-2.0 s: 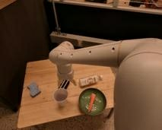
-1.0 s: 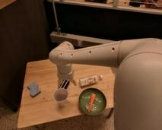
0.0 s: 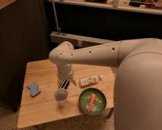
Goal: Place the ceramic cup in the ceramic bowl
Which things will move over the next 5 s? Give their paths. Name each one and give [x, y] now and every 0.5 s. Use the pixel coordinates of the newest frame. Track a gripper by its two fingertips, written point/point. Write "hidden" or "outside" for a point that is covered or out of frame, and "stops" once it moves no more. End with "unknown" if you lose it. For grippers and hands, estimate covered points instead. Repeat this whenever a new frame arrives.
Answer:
white cup: [61, 97] [61, 97] [61, 97] [61, 97] [61, 97] [61, 97] [60, 98] [60, 98] [60, 97] [67, 90] [75, 83]
black box with white stripes: [63, 87] [63, 87] [63, 87] [63, 87] [63, 87] [63, 87] [63, 87] [63, 87] [63, 87] [63, 85] [64, 83]
white labelled bottle: [90, 81] [90, 81] [90, 81] [90, 81] [90, 81] [90, 81] [90, 81] [90, 81] [90, 81] [93, 80] [98, 78]
robot's right gripper: [59, 85]/[75, 84] [60, 84]/[75, 85] [63, 85]/[73, 89] [60, 86]/[72, 89] [58, 90]/[71, 93] [53, 96]/[68, 97] [53, 98]/[67, 99] [53, 96]/[67, 98] [56, 94]/[66, 96] [59, 91]/[60, 91] [73, 84]/[74, 84]

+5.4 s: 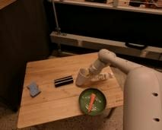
white cup: [82, 77] [92, 63] [97, 57] [99, 57] [98, 58] [97, 70] [99, 87] [100, 90] [100, 92] stops
robot's right gripper: [87, 77]/[87, 77] [97, 62]/[98, 62] [101, 59]/[102, 59] [101, 59]/[102, 59] [100, 60]/[101, 60] [100, 72]/[101, 72] [104, 88]/[105, 88] [104, 93]/[106, 93] [99, 92]/[111, 92] [98, 91]/[113, 90] [98, 90]/[113, 90]

